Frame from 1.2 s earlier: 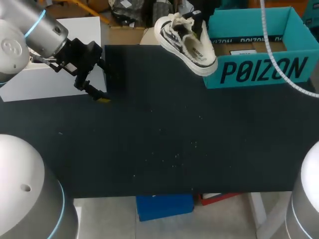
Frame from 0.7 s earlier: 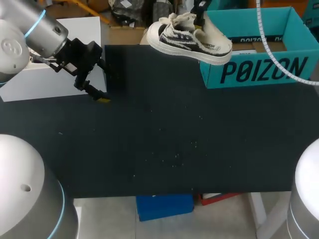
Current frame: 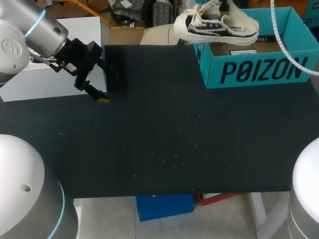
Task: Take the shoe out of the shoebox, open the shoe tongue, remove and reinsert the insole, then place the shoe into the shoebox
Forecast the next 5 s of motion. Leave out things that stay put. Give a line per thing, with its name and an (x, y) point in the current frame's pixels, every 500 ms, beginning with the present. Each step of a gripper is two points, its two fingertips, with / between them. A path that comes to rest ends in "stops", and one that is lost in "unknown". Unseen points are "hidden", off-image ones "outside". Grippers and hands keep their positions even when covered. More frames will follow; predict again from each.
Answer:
black and white sneaker: (217, 24) (242, 21) (255, 25) (256, 31) (256, 38) (255, 41) (255, 41) (254, 42) (250, 48) (246, 55) (245, 56)
robot's right gripper: (222, 18)/(222, 18) (247, 14)/(247, 14) (261, 18)/(261, 18) (262, 25)/(262, 25) (261, 35)/(261, 35) (261, 38)/(261, 38) (262, 34)/(262, 34) (260, 37)/(260, 37) (258, 45)/(258, 45) (260, 37)/(262, 29) (256, 20)/(263, 11)

